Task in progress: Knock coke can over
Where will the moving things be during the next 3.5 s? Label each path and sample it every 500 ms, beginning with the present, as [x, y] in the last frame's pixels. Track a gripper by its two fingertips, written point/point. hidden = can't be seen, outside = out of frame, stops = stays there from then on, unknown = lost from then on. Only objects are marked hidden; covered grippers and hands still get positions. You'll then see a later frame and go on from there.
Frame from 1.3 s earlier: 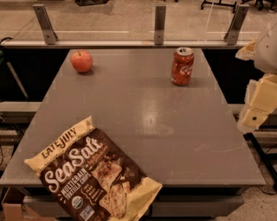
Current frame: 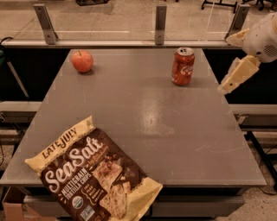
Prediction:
red coke can: [183, 67] [183, 67] [183, 67] [180, 68] [170, 71] [155, 86] [148, 90] [145, 88]
robot gripper: [221, 91]/[227, 40] [210, 83]/[221, 44] [199, 82]/[210, 49] [187, 85]/[194, 53] [171, 90]/[173, 57] [164, 85]/[159, 47] [174, 76]/[173, 36] [187, 68]/[192, 28]

